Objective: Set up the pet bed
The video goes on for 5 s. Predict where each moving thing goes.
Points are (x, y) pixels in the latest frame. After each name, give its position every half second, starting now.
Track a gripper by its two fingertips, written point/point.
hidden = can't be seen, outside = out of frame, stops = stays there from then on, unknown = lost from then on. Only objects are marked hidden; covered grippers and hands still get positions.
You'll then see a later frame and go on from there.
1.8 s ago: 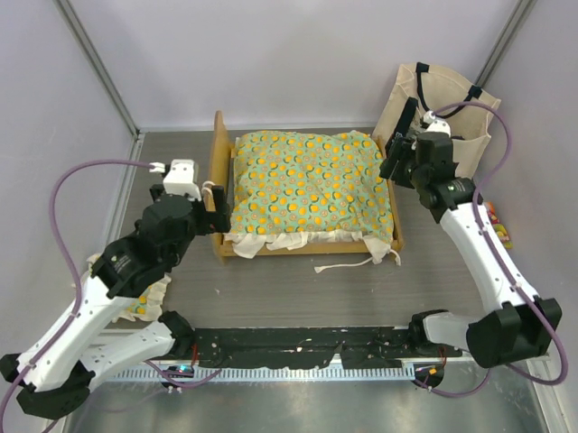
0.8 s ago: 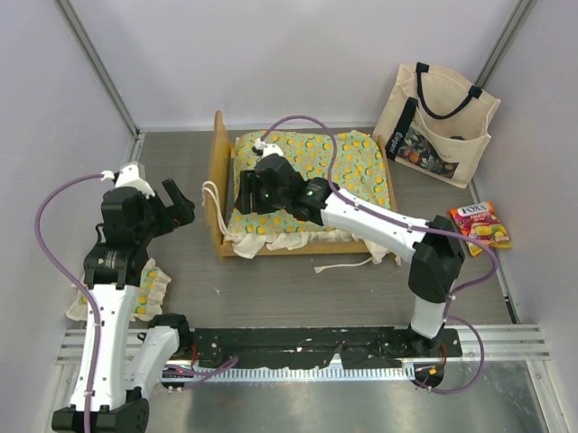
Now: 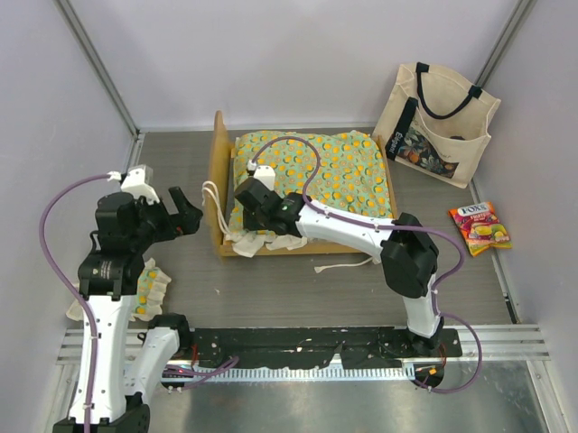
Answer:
robot's left gripper: (169, 217)/(201, 211) (182, 203)/(211, 197) (188, 197)/(211, 184) (196, 189)/(208, 182) (203, 182)/(203, 182) (206, 191)/(206, 191) (212, 237)/(212, 237) (200, 235)/(210, 231) (195, 216)/(207, 212) (195, 216)/(207, 213) (193, 199)/(208, 197)
robot's right gripper: (248, 221)/(248, 221) (254, 209)/(255, 209) (251, 212)/(251, 212) (250, 213)/(250, 213) (249, 213)/(250, 213) (248, 214)/(249, 214) (246, 220)/(249, 220) (241, 216)/(255, 217) (234, 216)/(251, 219) (249, 221)/(250, 221) (254, 196)/(255, 196)

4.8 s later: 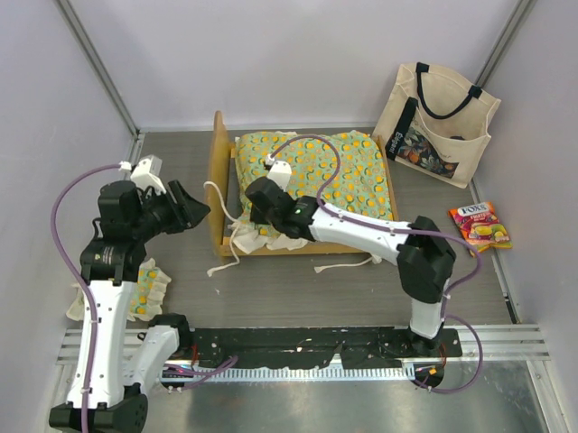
robot's left gripper: (195, 210)/(209, 207) (208, 173)/(226, 174) (212, 171)/(234, 185) (224, 166)/(238, 193) (225, 178)/(231, 197) (250, 184)/(250, 185) (267, 184)/(267, 184) (257, 202)/(257, 202) (258, 221)/(258, 221) (254, 227)/(254, 227) (255, 226)/(258, 226)
robot's right gripper: (255, 209)/(256, 209) (266, 197)/(267, 197) (277, 183)/(278, 183) (276, 185)/(277, 185) (277, 184)/(277, 184) (277, 184)/(277, 184) (279, 184)/(280, 184) (280, 186)/(280, 186) (279, 190)/(279, 190) (274, 195)/(274, 195) (270, 201)/(270, 201)

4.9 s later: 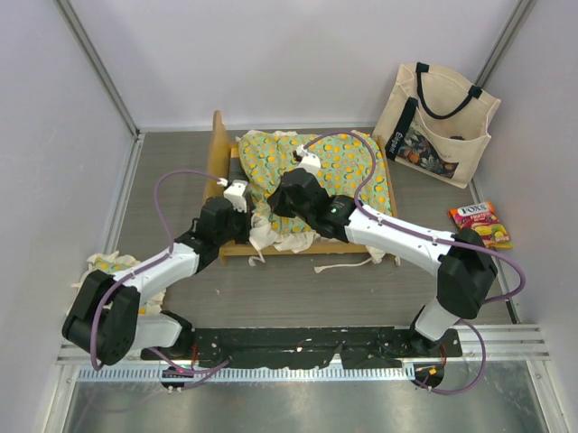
wooden pet bed frame: (302, 190) (298, 191) (298, 191) (298, 191) (298, 191) (298, 191) (300, 188) (295, 182) (290, 174) stops
large green orange-print cushion with ties: (317, 189) (316, 190) (313, 192) (309, 192) (308, 193) (307, 193) (310, 189) (305, 180) (298, 171) stops
robot's left gripper: (257, 224)/(258, 225) (239, 219)/(257, 222) (228, 214)/(249, 218) (196, 205)/(226, 209) (201, 218)/(228, 220) (201, 226)/(222, 226) (209, 219)/(212, 219) (208, 210)/(211, 210) stops
robot's right gripper: (270, 201)/(271, 201) (269, 201)/(270, 202) (266, 206)/(267, 206) (245, 211)/(246, 211) (231, 230)/(247, 227) (255, 246)/(267, 241) (268, 268)/(269, 267) (248, 251)/(257, 248) (244, 244)/(254, 241) (251, 243)/(259, 240) (257, 251)/(258, 250)

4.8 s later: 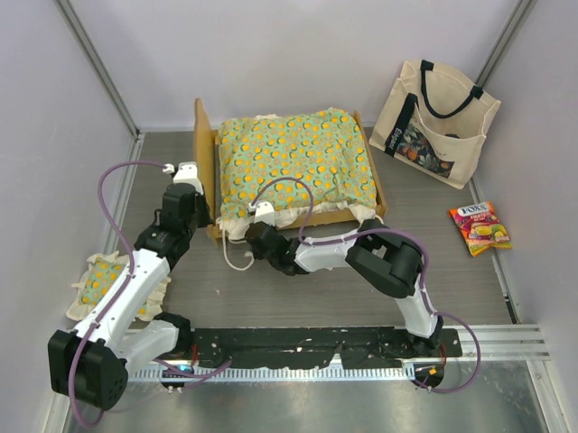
robot's left gripper: (206, 208)/(209, 208) (206, 208)/(210, 208) (205, 220)/(226, 217) (187, 226)/(218, 219) (216, 258)/(238, 246) (241, 275)/(266, 267) (240, 279)/(256, 266) (252, 278)/(262, 268) (261, 275)/(262, 274) (257, 277)/(257, 277) (241, 280)/(241, 280)
robot's right gripper: (256, 244)/(256, 244) (275, 283)/(275, 283) (278, 289)/(278, 289) (268, 287)/(269, 287) (265, 286)/(265, 286) (267, 285)/(268, 285) (269, 284)/(269, 284) (266, 283)/(267, 283) (266, 283)/(267, 283) (263, 281)/(270, 278) (241, 257)/(250, 254)

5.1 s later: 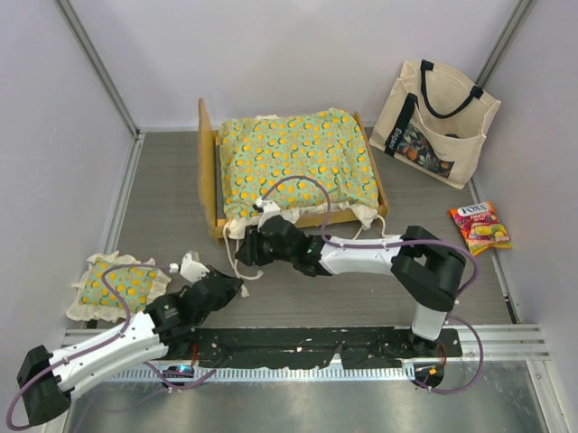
wooden pet bed frame: (292, 173) (292, 173) (292, 173) (292, 173) (292, 173) (292, 173) (293, 172) (296, 169) (298, 168) stops
robot's left gripper: (240, 280)/(240, 280) (234, 283)/(234, 283) (231, 281)/(231, 281) (231, 281)/(231, 281) (223, 269)/(223, 269) (227, 247)/(227, 247) (232, 237)/(232, 237) (241, 234)/(241, 234) (248, 241)/(248, 241) (251, 241)/(251, 241) (253, 240)/(253, 240)
robot's right gripper: (237, 256)/(247, 253) (229, 254)/(239, 251) (223, 245)/(232, 241) (226, 242)/(228, 241) (235, 248)/(236, 247) (238, 254)/(239, 253) (235, 255)/(236, 254) (234, 250)/(235, 249) (239, 254)/(243, 251) (245, 251)/(255, 244) (257, 250)/(268, 247)

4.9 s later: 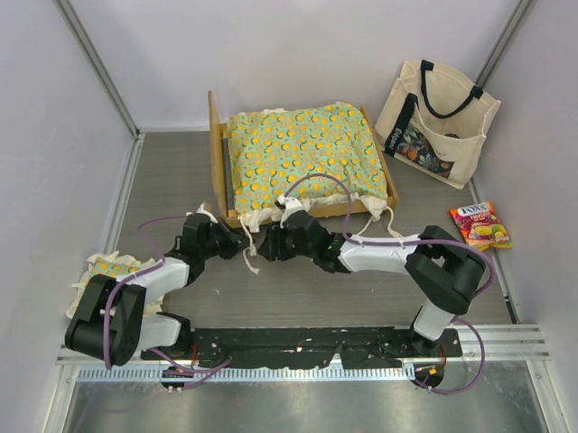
robot's left gripper: (253, 240)/(253, 240) (254, 240)/(254, 240) (254, 240)/(254, 240) (255, 239)/(255, 239) (248, 244)/(255, 238) (238, 257)/(252, 252) (238, 258)/(248, 256) (244, 256)/(246, 255) (239, 256)/(239, 256) (207, 247)/(207, 247) (192, 226)/(192, 226)
robot's right gripper: (259, 251)/(270, 248) (255, 251)/(264, 250) (251, 251)/(259, 249) (253, 250)/(254, 250) (268, 252)/(268, 252) (270, 251)/(270, 251) (269, 248)/(270, 248) (269, 248)/(270, 248) (274, 241)/(275, 241) (289, 226)/(290, 226) (299, 221)/(300, 221)

